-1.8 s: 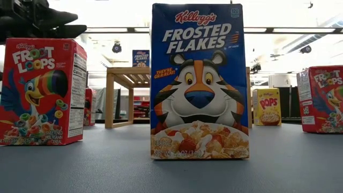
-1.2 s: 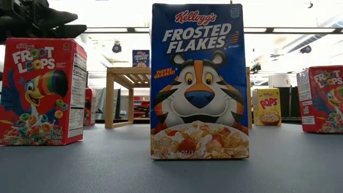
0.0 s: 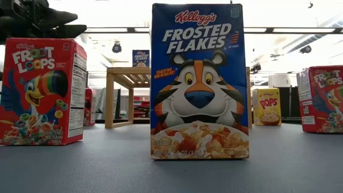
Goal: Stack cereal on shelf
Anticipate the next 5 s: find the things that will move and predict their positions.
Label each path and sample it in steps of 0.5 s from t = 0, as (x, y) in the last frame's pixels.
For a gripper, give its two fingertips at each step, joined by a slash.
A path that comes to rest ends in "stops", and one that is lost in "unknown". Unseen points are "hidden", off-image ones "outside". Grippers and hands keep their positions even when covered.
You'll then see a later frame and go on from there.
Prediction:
blue Frosted Flakes box: hidden hidden hidden hidden hidden hidden hidden hidden (285, 9) (239, 4) (196, 3)

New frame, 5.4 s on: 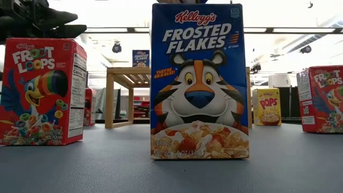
blue Frosted Flakes box: (184, 5) (184, 10) (187, 16) (188, 17) (191, 17) (193, 17) (193, 17) (193, 17) (188, 19) (172, 24) (154, 31)
robot's left gripper: (86, 28)/(78, 19) (83, 11)/outside (96, 7)/outside outside (164, 8)/(161, 0) (170, 17)/(167, 11) (173, 16)/(170, 11) (172, 15)/(171, 13) (172, 17)/(170, 15) (165, 26)/(163, 22) (148, 27)/(147, 24)
robot's right gripper: outside outside (192, 3)/(192, 4) (187, 10)/(188, 11) (187, 11)/(188, 12) (187, 12)/(188, 12) (187, 12)/(188, 12) (187, 12)/(188, 12) (188, 6)/(189, 7) outside outside

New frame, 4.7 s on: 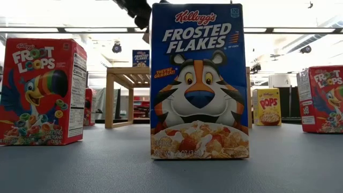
blue Frosted Flakes box: (165, 26) (147, 34) (139, 48) (139, 53) stops
robot's left gripper: (159, 25)/(157, 19) (140, 33)/(139, 30) (134, 48)/(133, 44) (137, 58)/(135, 54) (135, 58)/(133, 54) (134, 59)/(132, 55) (134, 63)/(132, 57) (132, 61)/(129, 54) (120, 51)/(118, 44) (105, 25)/(100, 16) (102, 0)/outside
robot's right gripper: outside outside outside outside outside outside outside outside outside (218, 1)/(217, 7) (212, 14)/(211, 18)

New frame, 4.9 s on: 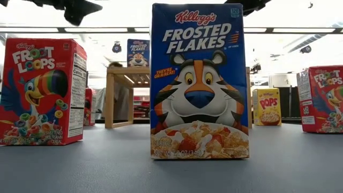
robot's left gripper: (103, 8)/outside outside outside outside outside outside (145, 4)/outside (153, 20)/outside (170, 48)/(168, 8) (172, 54)/(173, 27) (173, 51)/(174, 34)
robot's right gripper: (214, 15)/(212, 19) (215, 7)/(212, 13) outside/(226, 1) (265, 1)/(242, 21) outside/(229, 19) outside/(225, 28) outside/(220, 21) outside/(220, 23) outside/(219, 17) outside/(219, 16) outside/(219, 14)

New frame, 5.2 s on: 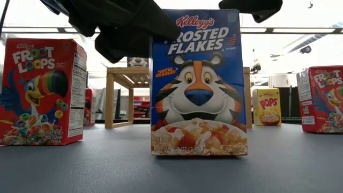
blue Frosted Flakes box: (198, 83) (184, 49) (172, 23) (161, 16) (145, 11) (131, 22) (128, 33) (134, 43) (136, 48) stops
robot's left gripper: (173, 51)/(174, 34) (174, 10)/outside outside outside outside (122, 7)/outside (125, 20)/(124, 14) (131, 33)/(130, 27) (133, 39)/(132, 34) (131, 39)/(129, 35) (130, 40)/(129, 36)
robot's right gripper: outside/(219, 9) outside outside outside outside outside outside outside outside outside outside

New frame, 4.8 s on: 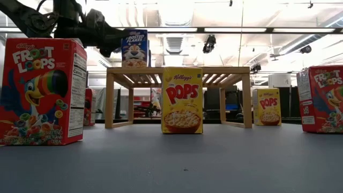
robot's left gripper: (130, 40)/(129, 35) (131, 40)/(129, 36) (131, 44)/(129, 39) (127, 49)/(126, 43) (112, 51)/(111, 46) (96, 28)/(92, 18) outside outside outside outside (103, 1)/outside
robot's right gripper: outside outside outside outside outside outside outside outside/(209, 0) (202, 1)/(199, 10) (204, 16)/(200, 23) (199, 21)/(199, 25)

